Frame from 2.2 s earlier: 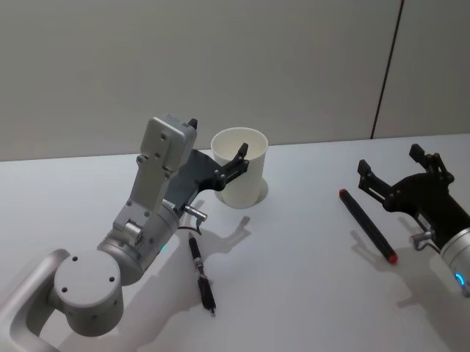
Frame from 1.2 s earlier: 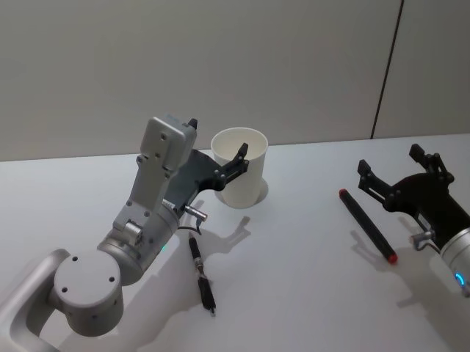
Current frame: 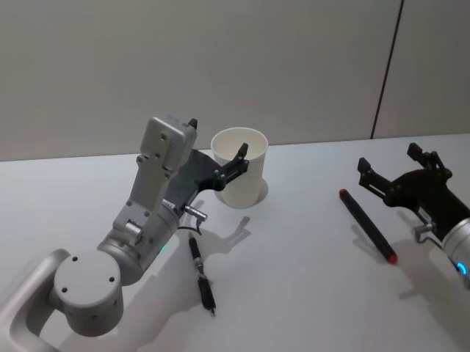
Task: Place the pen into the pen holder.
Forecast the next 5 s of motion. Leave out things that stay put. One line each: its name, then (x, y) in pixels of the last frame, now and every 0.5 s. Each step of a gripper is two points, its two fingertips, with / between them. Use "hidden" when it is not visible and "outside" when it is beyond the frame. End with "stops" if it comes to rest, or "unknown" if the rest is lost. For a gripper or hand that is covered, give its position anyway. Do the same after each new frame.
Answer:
right gripper: (363, 160)/(412, 145) (345, 158)/(391, 143) (328, 155)/(370, 140) (310, 153)/(349, 138) (326, 159)/(367, 144) (337, 172)/(378, 158) (337, 191)/(377, 178) (336, 199)/(371, 186) (338, 199)/(363, 190) (340, 199)/(355, 193) (342, 199)/(352, 194)

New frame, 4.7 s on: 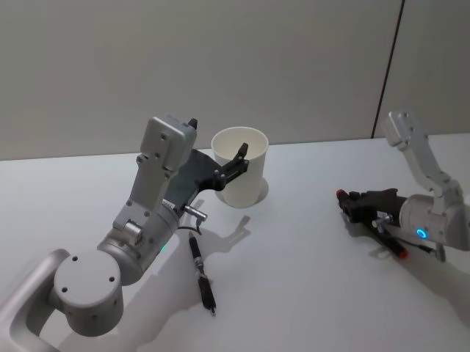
black marker with red ends: (372, 224) (371, 223) (367, 217) (355, 196) (338, 162) (316, 128) (288, 92) (259, 57) (249, 50) (244, 66) (237, 78)
right gripper: (342, 199)/(352, 194) (341, 199)/(351, 193) (337, 192)/(348, 187) (327, 169)/(337, 164) (312, 132)/(323, 127) (292, 95)/(304, 90) (265, 57)/(278, 52) (237, 19)/(251, 15) (228, 10)/(242, 4) (221, 27)/(234, 19) (212, 40)/(226, 32)

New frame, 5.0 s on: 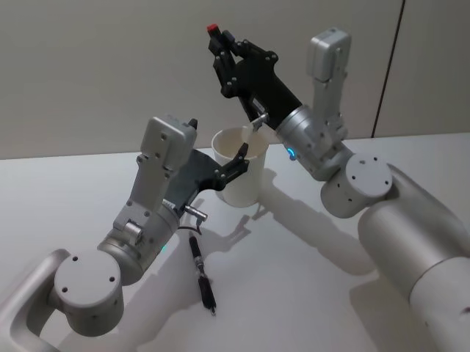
black marker with red ends: (237, 78) (234, 81) (229, 117) (235, 129) (240, 141) (245, 153) (240, 153) (235, 154) stops
right gripper: (212, 40)/(226, 32) (209, 45)/(222, 37) (206, 50)/(221, 41) (218, 45)/(244, 32) (231, 41)/(267, 23) (244, 37)/(290, 14) (281, 66)/(327, 47) (319, 95)/(365, 81) (339, 115)/(385, 102) (344, 122)/(390, 110) (351, 132)/(399, 119)

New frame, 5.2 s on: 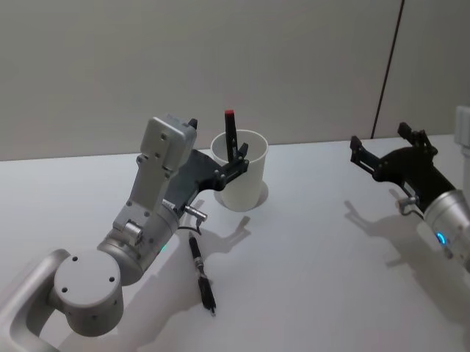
left gripper: (193, 121)/(245, 145) (193, 121)/(245, 145) (194, 126)/(245, 149) (191, 157)/(241, 175) (181, 190)/(234, 206) (181, 208)/(233, 223) (180, 226)/(232, 241) (180, 244)/(231, 258) (177, 250)/(228, 262) (182, 252)/(222, 262) (185, 252)/(216, 260)
right gripper: (355, 138)/(403, 125) (361, 154)/(412, 140) (363, 162)/(414, 147) stops

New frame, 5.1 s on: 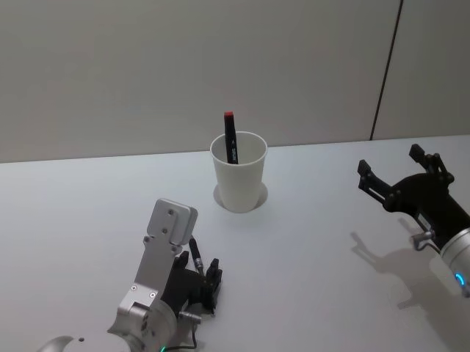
black and silver ballpoint pen: (202, 274) (200, 274) (195, 272) (195, 272) (192, 268) (183, 248) (176, 204) (187, 149) (205, 93) (216, 63) (220, 52)
left gripper: (186, 252)/(215, 260) (190, 254)/(210, 260) (193, 257)/(205, 260) (193, 257)/(205, 260) (191, 253)/(203, 256) (181, 232)/(193, 235) (172, 189)/(185, 193) (180, 135)/(194, 139) (197, 81)/(212, 86) (208, 50)/(223, 56) (212, 39)/(227, 45)
right gripper: (363, 162)/(414, 147) (363, 162)/(414, 147) (363, 162)/(414, 147) (363, 162)/(414, 147) (363, 162)/(414, 147) (363, 162)/(414, 147) (363, 162)/(414, 147) (363, 161)/(414, 146) (353, 152)/(403, 140) (336, 131)/(381, 126) (319, 108)/(359, 110)

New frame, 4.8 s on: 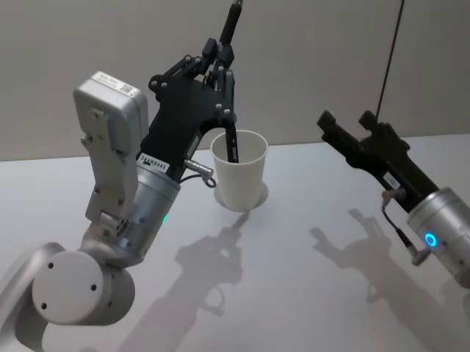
right gripper: (324, 116)/(366, 115) (313, 96)/(348, 102) (303, 73)/(334, 84) (279, 49)/(312, 67) (256, 24)/(289, 46) (238, 8)/(267, 29) (222, 9)/(249, 27) (211, 10)/(236, 25) (207, 9)/(228, 21) (210, 10)/(224, 19) (213, 12)/(222, 18)

